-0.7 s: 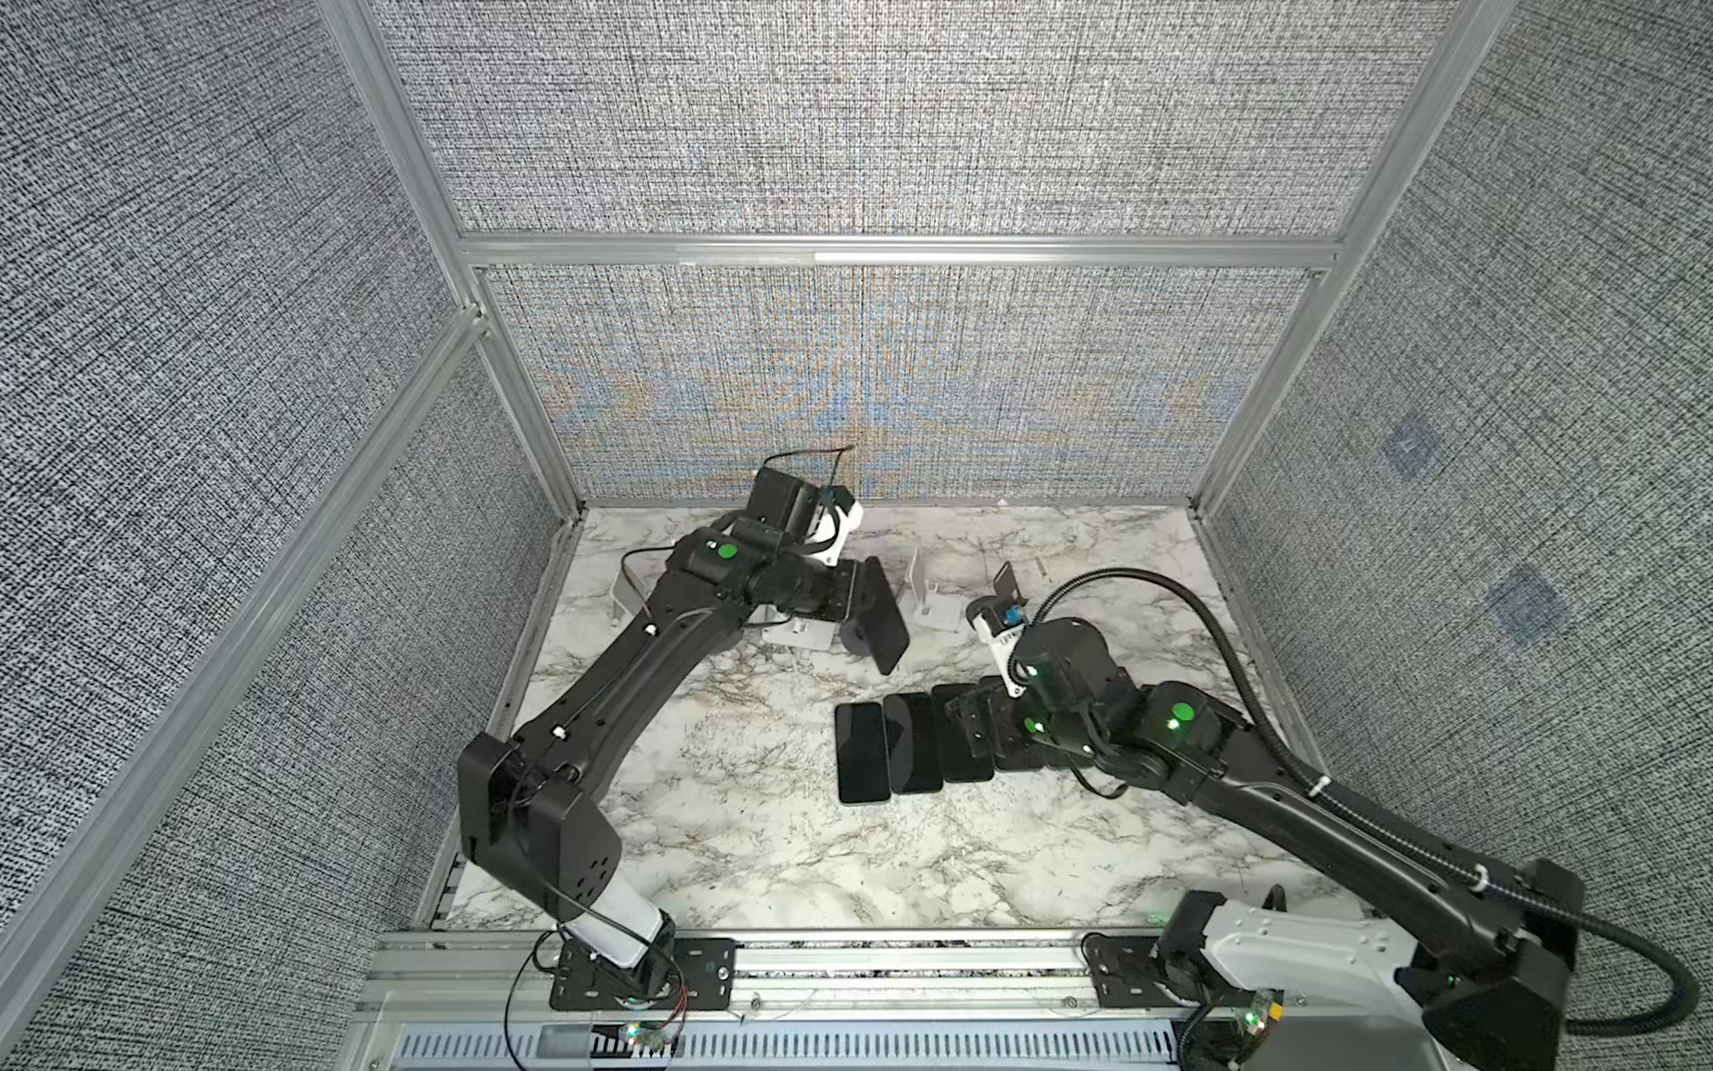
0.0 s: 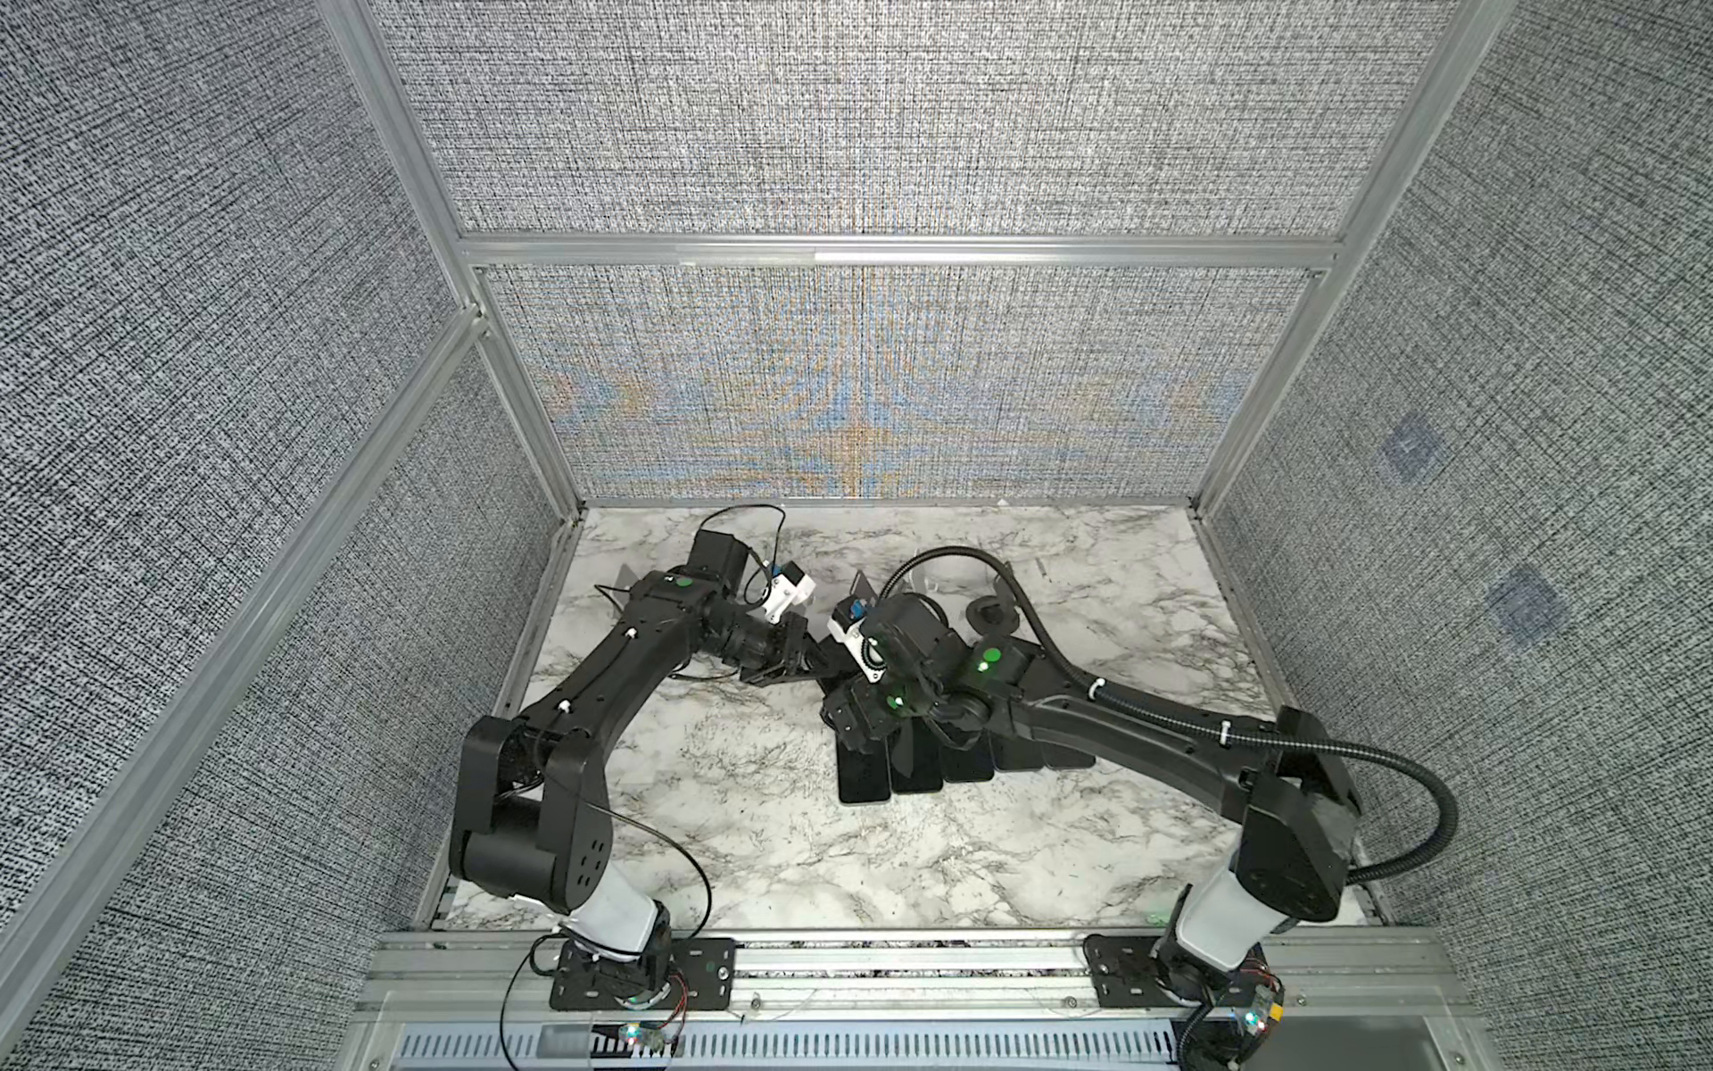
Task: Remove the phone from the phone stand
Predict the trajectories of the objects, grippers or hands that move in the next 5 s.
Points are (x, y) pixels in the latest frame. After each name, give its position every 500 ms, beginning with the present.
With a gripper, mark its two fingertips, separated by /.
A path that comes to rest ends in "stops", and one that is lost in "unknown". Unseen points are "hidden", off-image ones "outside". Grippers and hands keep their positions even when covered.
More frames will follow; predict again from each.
black smartphone: (840, 677) (842, 677) (848, 677) (855, 677) (866, 683) (818, 727) (799, 750) stops
robot's left gripper: (833, 672)/(836, 671) (836, 672)/(839, 671) (839, 674)/(842, 673) (827, 674)/(846, 668) (750, 636)/(775, 628) (676, 615)/(707, 605) stops
robot's right gripper: (824, 715)/(879, 677) (828, 713)/(870, 686) (836, 713)/(864, 693) (842, 705)/(873, 688) (862, 707)/(901, 699) (790, 724)/(831, 723) (776, 746)/(815, 745) (770, 756)/(809, 755) (770, 762)/(809, 761) (767, 762)/(814, 761) (763, 751)/(812, 749)

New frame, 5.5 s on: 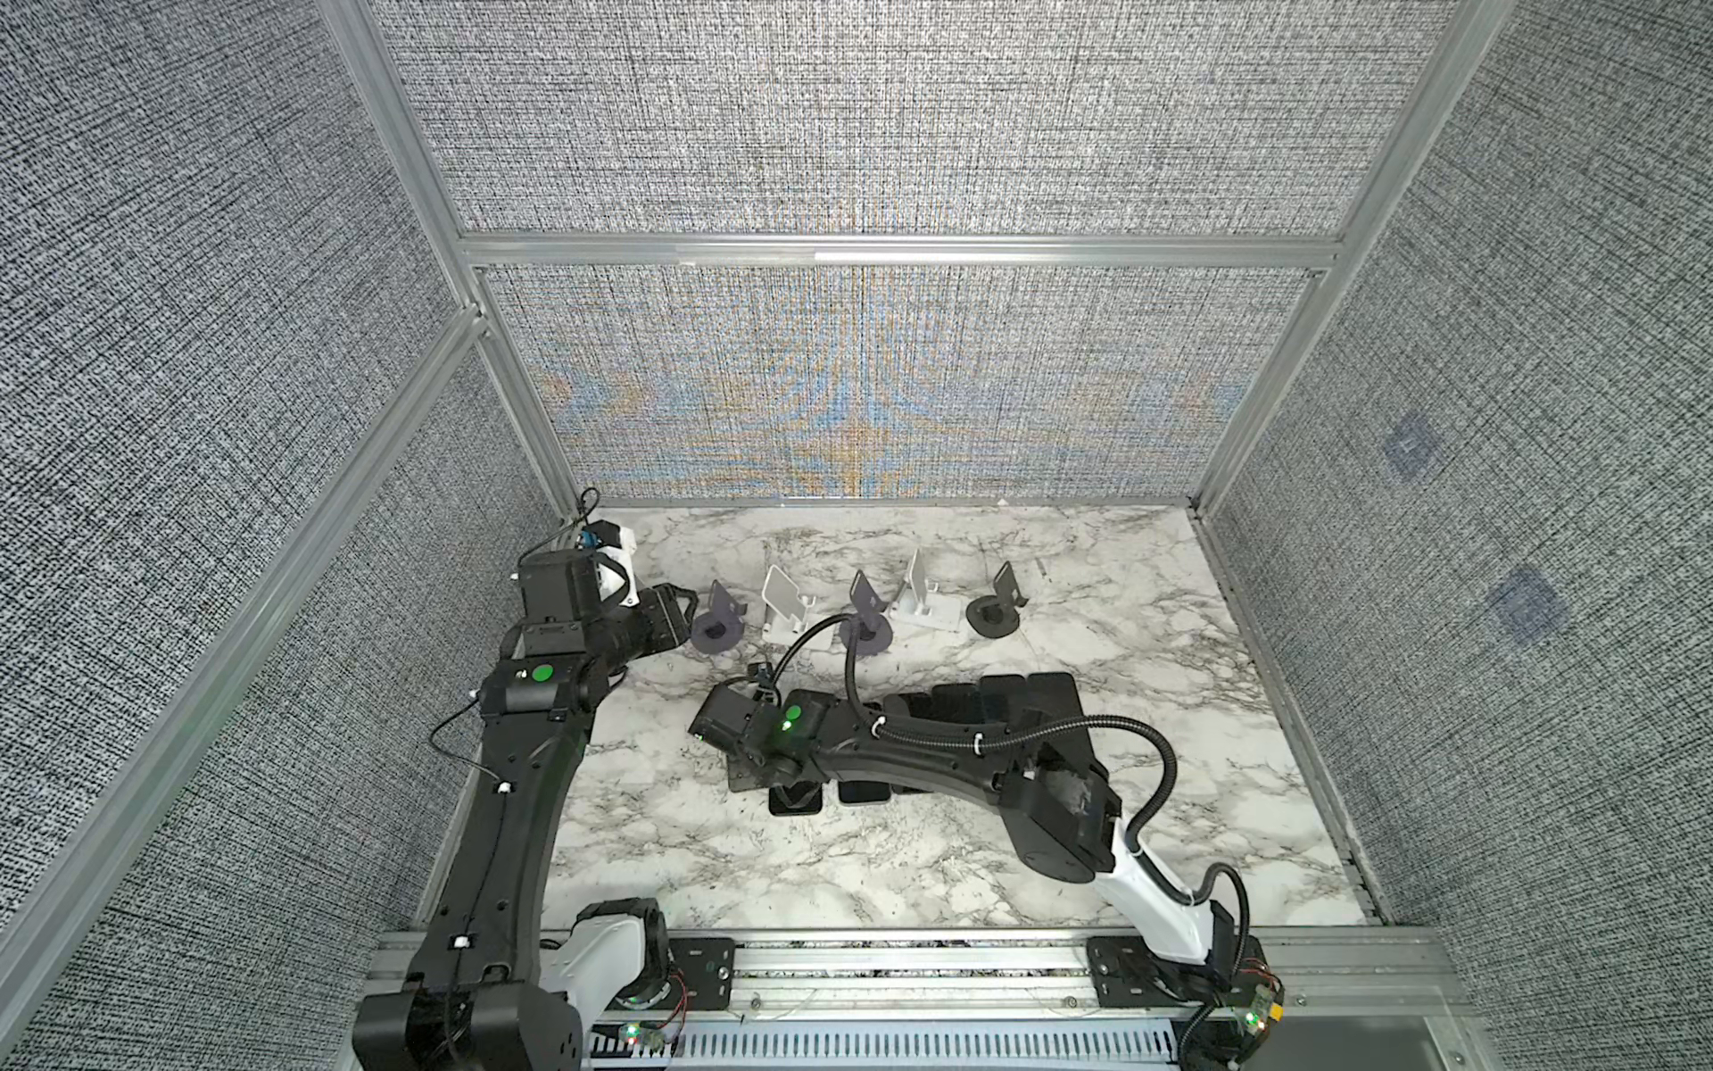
robot's left gripper: (664, 606)/(694, 597) (661, 606)/(692, 597) (661, 605)/(691, 596) (662, 605)/(692, 596) (661, 605)/(691, 596) (657, 615)/(694, 603) (611, 662)/(676, 637) (600, 658)/(668, 638) (621, 648)/(688, 641) (632, 642)/(698, 639) (617, 649)/(684, 639)
robot's right gripper: (758, 760)/(760, 760) (747, 778)/(748, 778) (759, 779)/(761, 779) (772, 776)/(774, 776) (780, 743)/(787, 743) (961, 642)/(1022, 637) (1089, 670)/(1162, 671) (1088, 674)/(1157, 676) (1089, 646)/(1158, 651) stops

